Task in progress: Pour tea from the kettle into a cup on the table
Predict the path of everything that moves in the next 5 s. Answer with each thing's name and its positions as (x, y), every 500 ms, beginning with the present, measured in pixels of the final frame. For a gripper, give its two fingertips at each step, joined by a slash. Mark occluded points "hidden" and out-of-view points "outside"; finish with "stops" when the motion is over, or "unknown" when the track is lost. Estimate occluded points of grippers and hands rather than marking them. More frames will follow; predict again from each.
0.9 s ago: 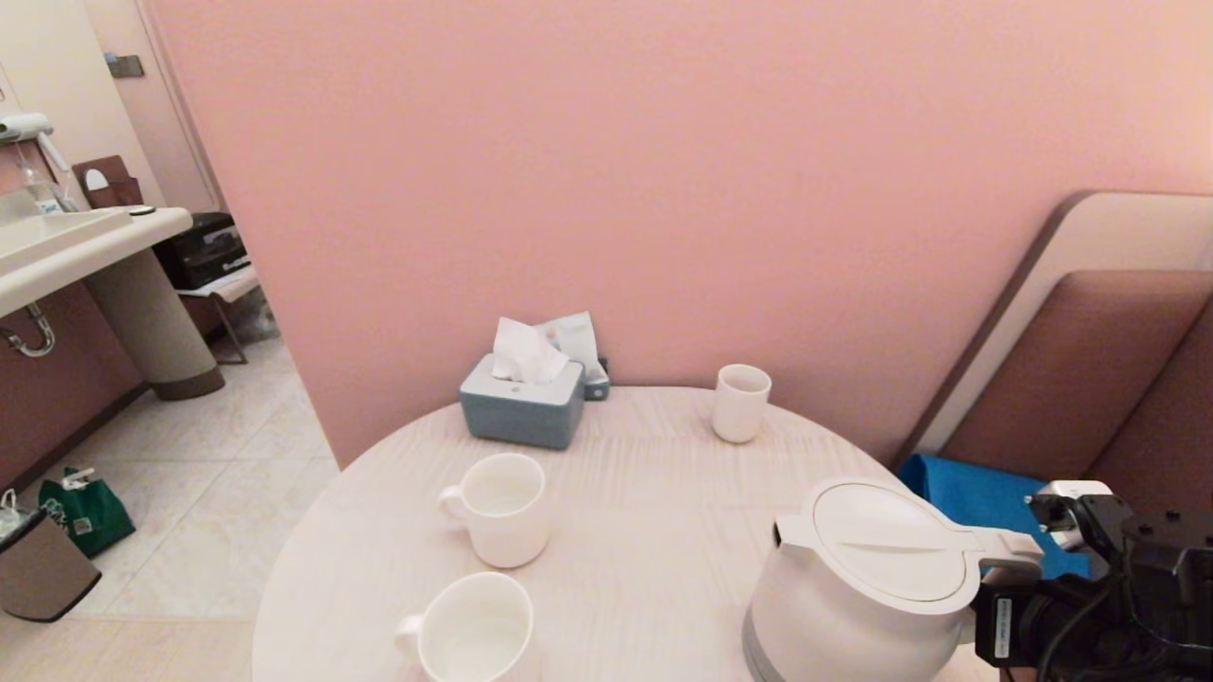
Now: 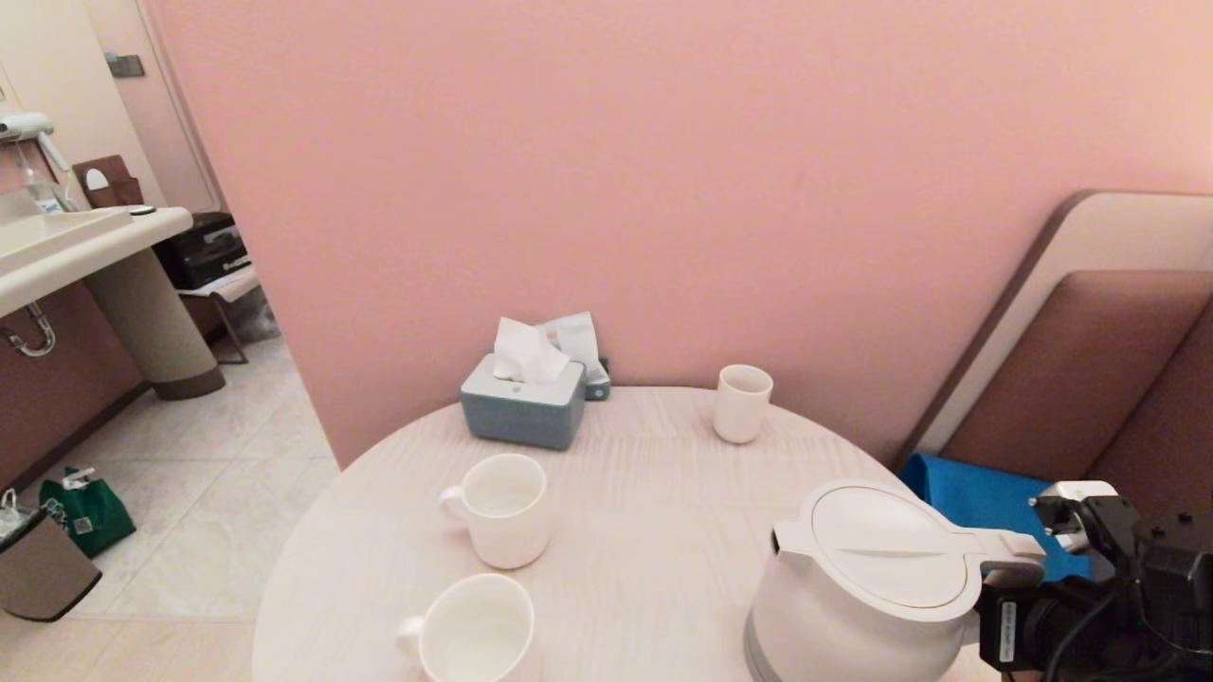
robot's right gripper: (953, 573)/(968, 573) (934, 576)/(989, 576) (935, 584)/(1022, 582) (987, 638)/(1094, 629) outside/(1204, 672) outside outside outside outside outside outside

